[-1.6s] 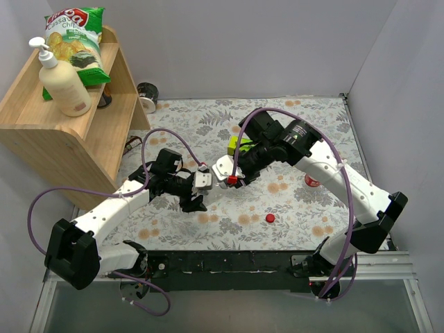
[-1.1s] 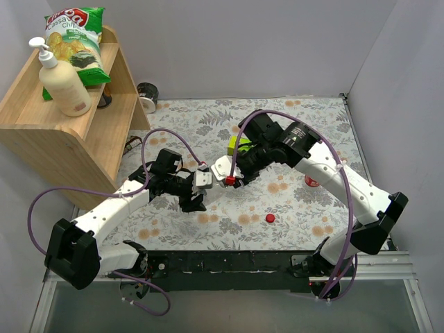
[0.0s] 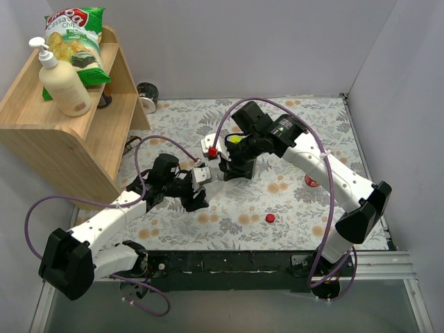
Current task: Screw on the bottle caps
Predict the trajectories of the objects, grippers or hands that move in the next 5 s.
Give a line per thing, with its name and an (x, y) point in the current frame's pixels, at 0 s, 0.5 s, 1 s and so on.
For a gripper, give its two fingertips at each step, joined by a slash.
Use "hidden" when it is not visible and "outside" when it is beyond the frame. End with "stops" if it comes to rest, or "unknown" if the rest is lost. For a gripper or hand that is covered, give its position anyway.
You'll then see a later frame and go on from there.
clear plastic bottle: (211, 187) (210, 182) (209, 177) (211, 183) (213, 189) (213, 191) (213, 188) (211, 178) (210, 179) (209, 175) (209, 165)
robot's left gripper: (206, 191)/(209, 203) (205, 182)/(211, 193) (208, 183)/(215, 193) (212, 192)/(214, 204) (208, 193)/(209, 206) (208, 192)/(209, 205) (208, 191)/(210, 204) (208, 183)/(214, 194) (206, 188)/(212, 197) (209, 186)/(215, 196) (200, 175)/(215, 186)
robot's right gripper: (222, 179)/(220, 171) (211, 165)/(213, 157) (208, 166)/(212, 149) (226, 179)/(219, 154) (232, 185)/(225, 171) (230, 187)/(223, 174) (225, 181)/(222, 173) (213, 161)/(214, 153) (210, 160)/(212, 153) (207, 162)/(212, 150) (204, 153)/(206, 146)

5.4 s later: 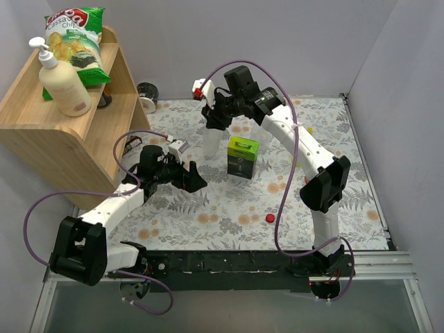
clear plastic bottle: (212, 141) (226, 131) stops
red-labelled plastic bottle: (318, 170) hidden hidden hidden hidden hidden (318, 170) (318, 170) (318, 170) (298, 159) (292, 155)
robot's left gripper: (192, 176)/(207, 183) (195, 172)/(210, 180) (196, 173)/(210, 181) (197, 173)/(211, 181) (197, 173)/(212, 181) (196, 172)/(211, 180) (196, 166)/(213, 175) (197, 169)/(212, 178) (199, 173)/(212, 183) (216, 165)/(226, 181) (259, 147)/(267, 171)
robot's right gripper: (208, 125)/(210, 117) (221, 120)/(224, 113) (218, 123)/(221, 117) (217, 125)/(223, 114) (217, 121)/(223, 110) (216, 119)/(223, 107) (242, 107)/(250, 96) (318, 144)/(332, 136) (321, 155)/(335, 150) (311, 149)/(318, 144) (301, 135)/(306, 130)

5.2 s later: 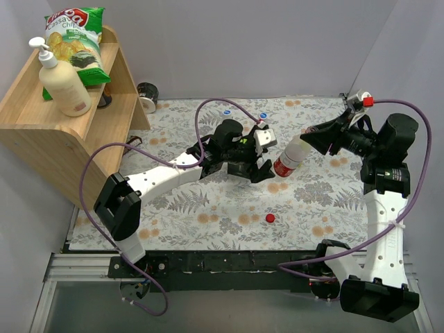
red-labelled plastic bottle: (293, 155) (291, 156) (291, 156) (290, 154) (261, 129) (218, 121) (199, 128) (196, 128) (196, 129) (206, 154) (218, 180)
robot's left gripper: (267, 151)/(275, 175) (270, 159)/(276, 183) (280, 162)/(285, 185) (281, 167)/(284, 179) (249, 134)/(254, 144) (203, 136)/(211, 144) (196, 150)/(203, 157) (197, 151)/(204, 157) (196, 152)/(203, 159) (199, 159)/(205, 166) (219, 204)/(220, 216)
robot's right gripper: (302, 133)/(307, 128) (302, 134)/(308, 130) (302, 133)/(307, 129) (301, 134)/(307, 130) (303, 122)/(315, 107) (263, 195)/(262, 180) (273, 220)/(266, 206) (272, 224)/(265, 213) (273, 225)/(267, 216) (272, 220)/(268, 213) (246, 169)/(244, 159)

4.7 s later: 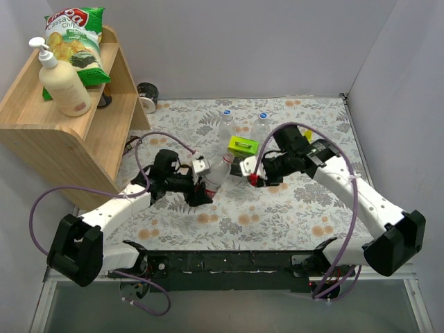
red-labelled plastic bottle: (216, 176) (219, 184) (222, 191) (225, 196) (224, 194) (223, 192) (222, 196) (222, 200) (223, 201) (225, 199) (226, 198)
red bottle cap: hidden hidden hidden (239, 181) (238, 180) (236, 177) (237, 182) (239, 190) (241, 194) (243, 191) (244, 190)
robot's left gripper: (210, 190)/(213, 200) (222, 203)/(223, 215) (221, 204)/(222, 216) (221, 202)/(223, 214) (220, 199)/(222, 210) (215, 198)/(219, 209) (213, 204)/(216, 216) (214, 204)/(213, 216) (213, 206)/(211, 218) (214, 203)/(213, 215) (215, 203)/(214, 215)
robot's right gripper: (255, 186)/(253, 178) (241, 179)/(238, 170) (241, 187)/(238, 178) (240, 185)/(237, 176) (238, 184)/(236, 175) (234, 178)/(236, 171) (234, 172)/(237, 148) (245, 190)/(239, 168) (250, 197)/(240, 182) (247, 195)/(240, 186) (248, 195)/(242, 188)

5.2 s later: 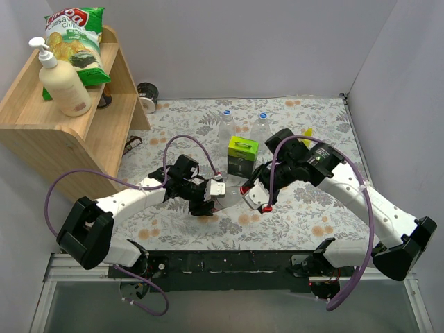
red-labelled plastic bottle: (226, 198) (227, 192) (228, 184) (228, 191) (228, 195) (229, 194) (227, 188) (222, 178) (215, 168) (219, 162) (223, 161)
red bottle cap: (245, 190) (245, 189) hidden (245, 179) (247, 186) (247, 186) (244, 176) (236, 163) (225, 148) (230, 140) (234, 137)
robot's left gripper: (214, 203)/(213, 215) (212, 201)/(212, 212) (213, 186)/(217, 197) (210, 204)/(211, 216) (214, 200)/(213, 212) (215, 199)/(214, 211) (214, 195)/(214, 207) (206, 187)/(210, 197) (204, 182)/(209, 192) (218, 177)/(220, 186) (220, 175)/(222, 185)
robot's right gripper: (249, 196)/(242, 187) (245, 188)/(241, 181) (228, 167)/(228, 167) (251, 179)/(247, 162) (255, 195)/(247, 179) (250, 190)/(245, 179) (244, 182)/(242, 174) (239, 169)/(242, 165) (248, 158)/(251, 145) (239, 146)/(240, 131) (235, 143)/(234, 131)

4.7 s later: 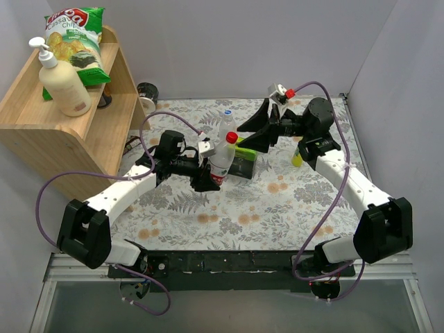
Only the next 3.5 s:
red-labelled plastic bottle: (221, 161) (225, 160) (226, 158) (233, 149) (240, 153) (241, 170) (242, 175) (243, 180)
red bottle cap: (232, 137) (236, 136) (237, 133) hidden hidden hidden (242, 153) (241, 160)
robot's left gripper: (218, 178)/(220, 188) (222, 177)/(223, 186) (223, 175)/(224, 185) (226, 166)/(233, 174) (221, 165)/(238, 179) (203, 192)/(214, 211) (202, 197)/(211, 216) (201, 198)/(210, 218)
robot's right gripper: (238, 142)/(237, 128) (231, 140)/(230, 128) (229, 136)/(228, 129) (232, 121)/(236, 118) (234, 125)/(239, 121) (232, 147)/(234, 139) (231, 161)/(231, 152) (232, 167)/(232, 158)

